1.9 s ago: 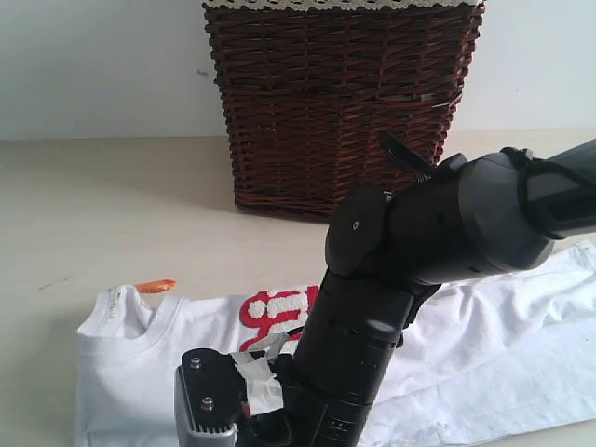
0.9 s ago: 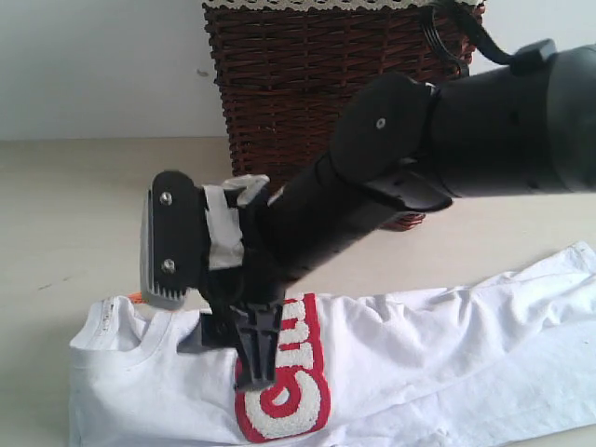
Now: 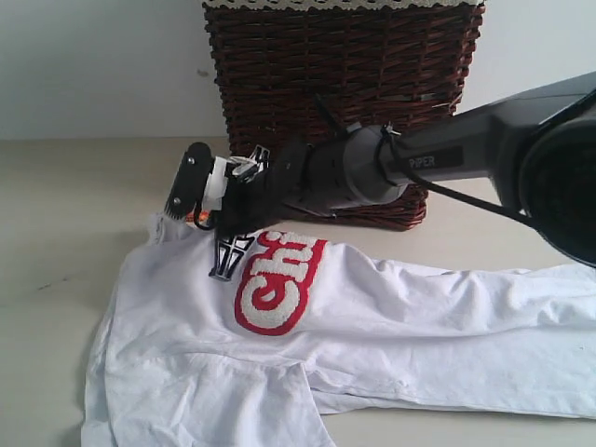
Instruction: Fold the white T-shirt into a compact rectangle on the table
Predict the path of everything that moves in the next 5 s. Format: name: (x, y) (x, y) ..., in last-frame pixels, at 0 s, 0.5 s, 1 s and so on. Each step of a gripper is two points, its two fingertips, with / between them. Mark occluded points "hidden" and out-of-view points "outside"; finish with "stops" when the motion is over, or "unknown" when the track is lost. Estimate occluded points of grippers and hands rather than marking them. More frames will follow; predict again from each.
white T-shirt: (321, 337) (321, 337) (324, 342) (334, 360) (331, 356) stops
robot's right gripper: (211, 221)/(212, 217) (185, 210)/(213, 173) (239, 337)/(240, 337) (250, 417)/(249, 417) (181, 367)/(181, 315) outside outside outside outside outside/(264, 436) outside

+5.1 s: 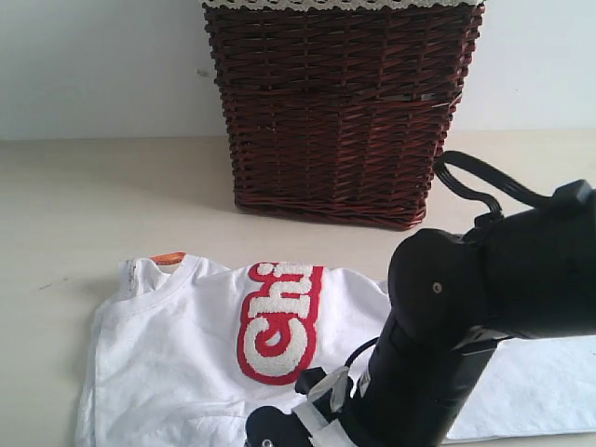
white T-shirt: (331, 357) (331, 357) (331, 357) (331, 357) (331, 356) (330, 354) (329, 351) (329, 351) (329, 351) (329, 351) (327, 344)
robot's right gripper: outside outside outside outside (220, 351)/(221, 348) (228, 273)/(229, 271) (230, 310)/(247, 272) (226, 312)/(243, 272) outside outside outside

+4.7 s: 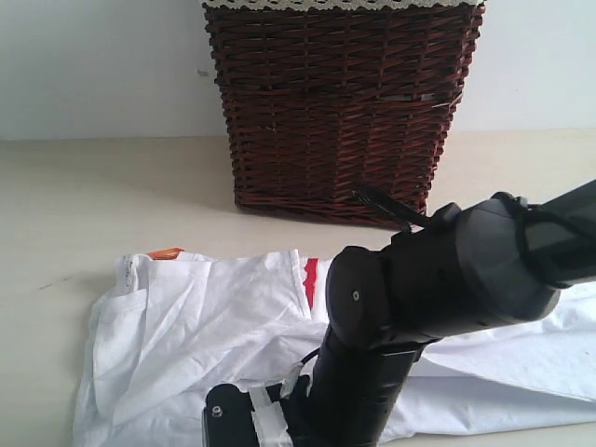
white T-shirt: (329, 351) (326, 340) (325, 332) stops
robot's right gripper: outside (191, 368)/(192, 364) (215, 248)/(217, 246) (232, 276)/(253, 248) (215, 252)/(243, 220) (227, 288)/(252, 255) (230, 289)/(254, 256) (223, 334)/(246, 298) (331, 293)/(351, 260) (413, 323)/(434, 294) (407, 257)/(431, 228)

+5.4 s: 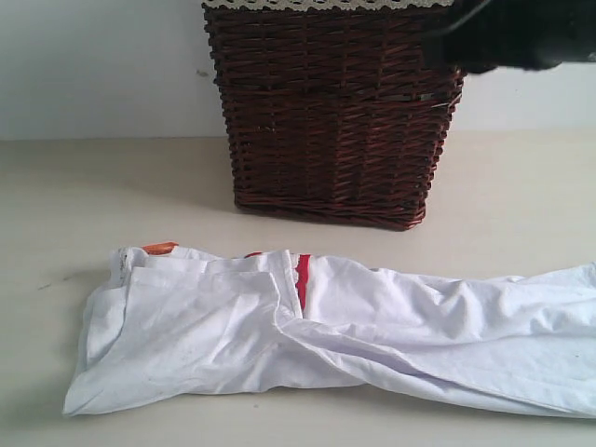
robot's right gripper: (428, 23)/(478, 10) outside outside outside outside outside outside outside outside stops

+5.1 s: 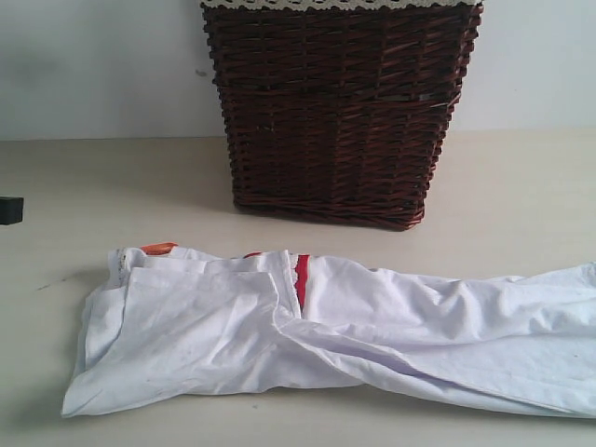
white T-shirt: (326, 332) (326, 332) (326, 332) (326, 332) (326, 332) (326, 332) (327, 332) (324, 331) (288, 322) (266, 321) (267, 321)
robot's left gripper: outside (50, 296)/(50, 296) (93, 256)/(119, 258) (102, 300)/(164, 296) (70, 301)/(134, 311) (64, 302)/(131, 307) (85, 315)/(143, 315) (126, 320)/(135, 320) (36, 266)/(45, 264) (11, 310)/(21, 309) (19, 298)/(29, 297)

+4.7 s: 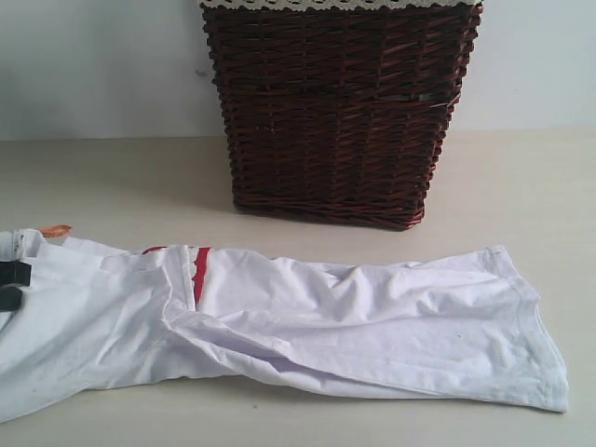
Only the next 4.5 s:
white T-shirt: (266, 323) (269, 316) (270, 301) (251, 291) (234, 294) (236, 303) (239, 304) (244, 308) (231, 294) (203, 266)
robot's left gripper: (8, 300)/(18, 298) (25, 293)/(34, 291) (73, 203)/(80, 200) (42, 211)/(50, 209) outside/(4, 249) (24, 257)/(32, 254) (5, 272)/(37, 272) (16, 302)/(45, 308) (17, 286)/(25, 288) outside

